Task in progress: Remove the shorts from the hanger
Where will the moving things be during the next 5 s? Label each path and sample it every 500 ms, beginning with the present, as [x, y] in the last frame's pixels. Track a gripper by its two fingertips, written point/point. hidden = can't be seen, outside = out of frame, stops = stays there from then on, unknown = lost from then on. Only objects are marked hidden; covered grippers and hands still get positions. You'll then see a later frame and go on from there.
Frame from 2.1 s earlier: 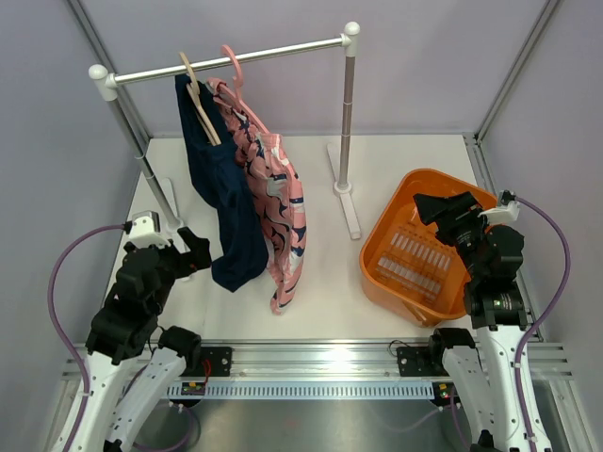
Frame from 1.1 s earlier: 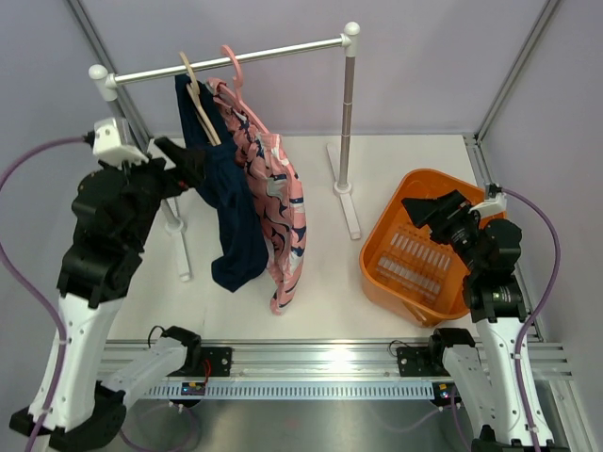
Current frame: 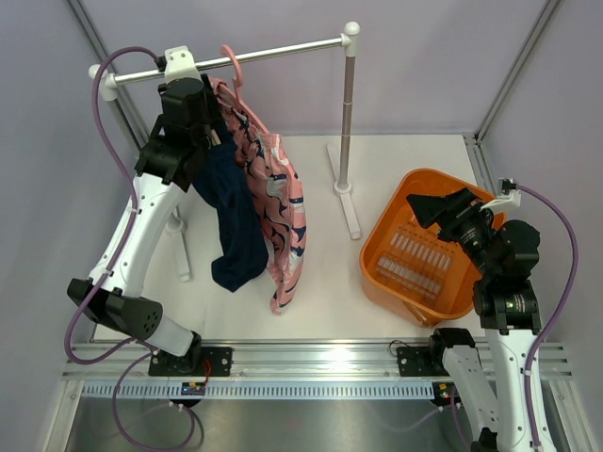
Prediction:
navy blue shorts: [224, 190] [223, 191] [215, 195] [211, 257] [238, 279] [242, 284] [234, 285] [243, 286] [257, 281] [267, 277] [265, 275]
pink patterned shorts: [268, 194] [265, 193] [265, 193] [270, 194] [299, 194] [315, 194] [313, 196] [318, 196] [321, 183] [321, 174] [315, 173]
beige hanger: [201, 106] [200, 106] [195, 116] [209, 197] [257, 236] [268, 243] [248, 246] [246, 251] [279, 238] [302, 227] [294, 224]
pink hanger: [253, 122] [251, 122] [251, 123] [256, 123] [288, 121] [305, 121] [304, 121] [311, 121] [315, 112] [318, 105] [316, 106]
robot's left gripper: [189, 107]/[207, 102] [194, 104]/[196, 104] [181, 110]/[183, 110] [212, 187]/[213, 188] [272, 234]/[273, 235] [280, 234]/[281, 234] [252, 240]/[253, 241] [268, 247]/[269, 248] [287, 237]/[288, 238] [319, 219]/[320, 220] [309, 214]/[310, 215]
robot's right gripper: [410, 195]/[429, 205] [409, 197]/[428, 205] [403, 199]/[423, 206] [383, 212]/[402, 209] [322, 235]/[346, 227] [324, 230]/[355, 224] [349, 219]/[380, 215] [348, 219]/[380, 213] [366, 212]/[401, 208] [350, 203]/[381, 198] [332, 210]/[354, 206]

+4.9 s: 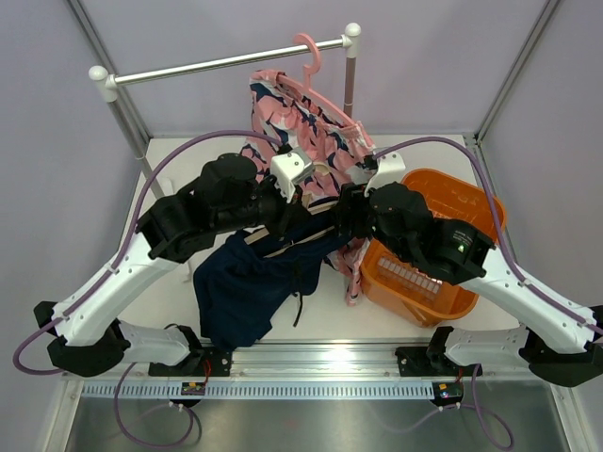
navy blue shorts: [266, 276] [259, 273] [252, 268] [250, 272] [247, 295] [286, 288] [440, 194] [465, 185] [423, 213] [396, 246] [396, 249]
pink patterned shorts: [316, 173] [312, 173] [310, 173] [310, 173] [309, 173] [311, 173] [317, 174] [334, 174] [326, 172] stops
beige hanger: [296, 224] [285, 219] [263, 223] [255, 224] [253, 209] [222, 201] [220, 213] [220, 215] [220, 217] [219, 221] [221, 213]
robot's left gripper: [310, 214]/[311, 215] [297, 218]/[297, 219] [264, 230]/[265, 231] [253, 228]/[253, 229] [252, 205]/[253, 206] [218, 185]/[220, 185] [220, 194]/[221, 194] [221, 196]/[222, 196] [221, 196]/[222, 196] [222, 202]/[223, 202] [224, 188]/[225, 188]
robot's right gripper: [331, 210]/[355, 205] [348, 204]/[348, 204] [361, 180]/[361, 180] [342, 191]/[342, 191] [287, 240]/[287, 240] [309, 206]/[309, 206] [546, 93]/[546, 93] [577, 62]/[577, 62] [528, 104]/[528, 104] [421, 215]/[432, 219] [420, 200]/[444, 213]

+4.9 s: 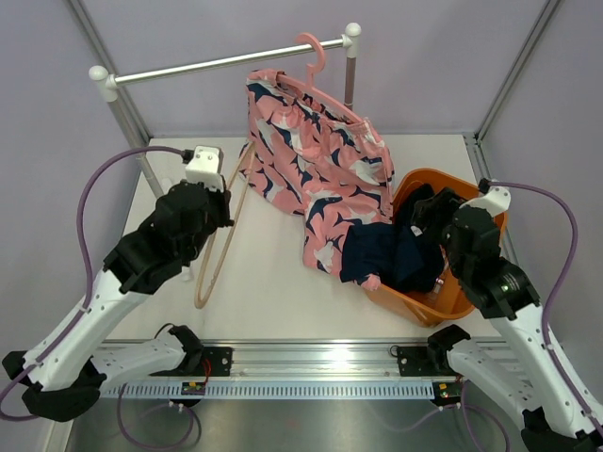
beige hanger: [222, 218] [211, 173] [204, 138] [192, 117] [199, 120] [200, 128] [189, 133] [190, 133] [193, 126] [197, 119] [200, 121]
robot's left gripper: [227, 193]/[228, 193] [210, 143]/[211, 143] [200, 107]/[201, 107] [185, 92]/[187, 91] [192, 97]/[195, 96] [198, 113]/[212, 109] [160, 125]/[190, 116] [265, 121]/[302, 123] [312, 91]/[348, 86] [291, 81]/[322, 72] [303, 89]/[332, 82]
robot's right gripper: [418, 203]/[442, 216] [414, 193]/[438, 203] [412, 183]/[437, 191] [409, 184]/[435, 192] [404, 185]/[432, 192] [409, 189]/[439, 195] [414, 197]/[444, 203] [415, 203]/[447, 209] [420, 209]/[453, 215] stops

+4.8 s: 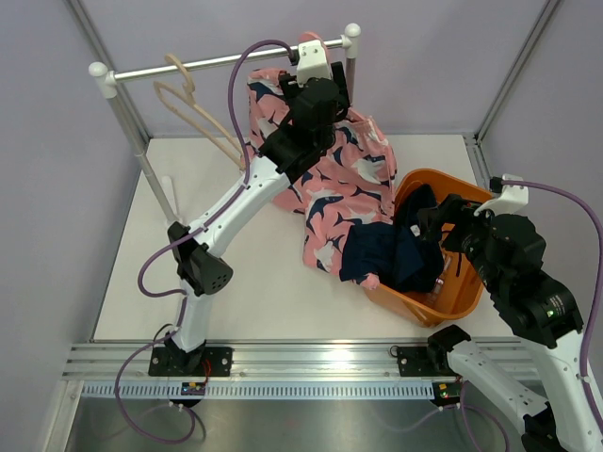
pink patterned shorts: [324, 171] [329, 169] [330, 164] [321, 148] [318, 144] [313, 148] [304, 164] [298, 182] [300, 186] [300, 192] [288, 208]
beige hanger: [201, 121] [198, 123] [195, 120] [188, 120] [189, 120] [194, 127] [199, 133] [192, 137] stops
pink hanger: [322, 102] [319, 99] [315, 93] [304, 84] [302, 85] [297, 91] [291, 106] [290, 123] [291, 127] [292, 140] [285, 155]
robot's left gripper: [302, 89]/[332, 82] [313, 87]/[320, 85] [314, 89]/[314, 89] [296, 72]/[297, 72] [296, 77]/[297, 77] [292, 82]/[293, 82] [287, 93]/[288, 93] [292, 110]/[293, 110] [297, 115]/[298, 115] [297, 126]/[298, 126] [292, 136]/[292, 137]
robot's right gripper: [421, 210]/[455, 216] [421, 211]/[455, 216] [419, 213]/[453, 219] [412, 211]/[446, 216] [393, 226]/[425, 230] [392, 231]/[422, 235] [391, 230]/[421, 234] [375, 235]/[403, 236] [362, 236]/[388, 236] [365, 239]/[372, 239] [396, 230]/[396, 230]

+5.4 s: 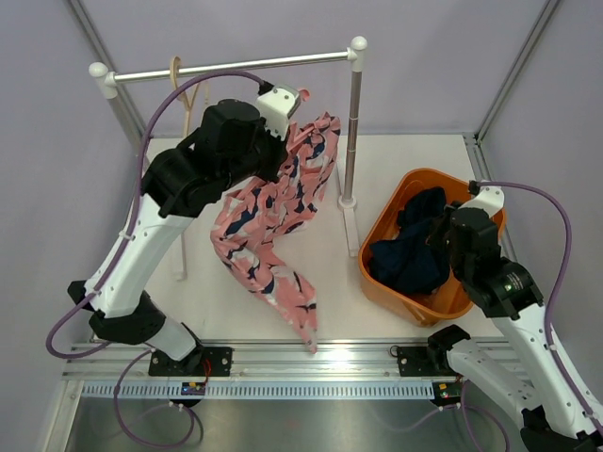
pink patterned shorts: [272, 224] [266, 246] [261, 267] [258, 276] [259, 276] [259, 277] [259, 279] [258, 281] [266, 275] stops
pink hanger: [277, 169] [276, 193] [275, 216] [277, 226] stops
robot's left gripper: [284, 154]/[285, 154] [280, 198]/[280, 198] [282, 219]/[283, 219] [288, 221]/[289, 221] [290, 222]/[290, 223] [289, 224]/[289, 224] [289, 225]/[289, 225] [282, 228]/[283, 228] [281, 231]/[281, 231] [278, 233]/[278, 234] [275, 234]/[275, 234]
robot's right gripper: [434, 221]/[435, 221] [421, 213]/[441, 220] [338, 218]/[358, 217] [310, 217]/[332, 215] [306, 213]/[331, 211] [313, 210]/[329, 210] [323, 208]/[323, 208] [346, 197]/[346, 197] [364, 185]/[364, 185] stops

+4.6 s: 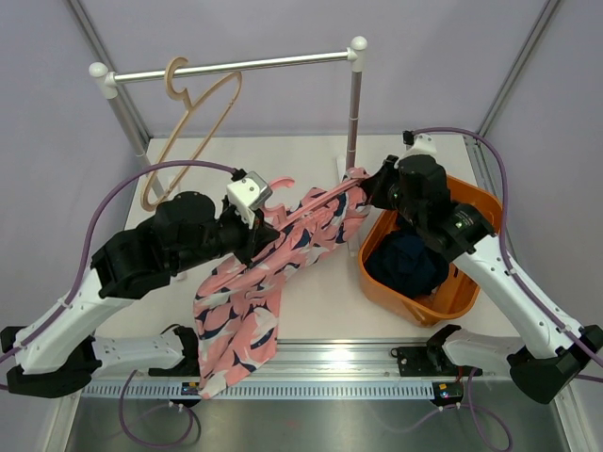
pink patterned shorts: [267, 275] [266, 275] [267, 276] [269, 279] [271, 291] [378, 207] [491, 213] [467, 221] [443, 245] [435, 258] [432, 258]
pink hanger: [280, 228] [278, 229] [285, 222] [287, 216] [291, 190] [250, 175] [239, 184] [240, 191] [242, 198] [253, 198] [257, 155]
robot's left gripper: [278, 233]/[278, 234] [275, 234]/[275, 234] [273, 236]/[273, 237] [267, 232]/[268, 233] [291, 199]/[292, 199] [240, 184]/[240, 185] [230, 194]/[230, 194] [231, 196]/[232, 197] [233, 202]/[234, 202] [248, 199]/[248, 200] [247, 155]/[248, 155]
robot's right gripper: [368, 183]/[368, 183] [369, 182]/[369, 182] [370, 182]/[370, 182] [370, 196]/[370, 196] [305, 244]/[305, 244] [433, 148]/[433, 148] outside [463, 133]/[463, 133] [434, 205]/[434, 205] [412, 226]/[421, 232] [429, 185]/[450, 198]

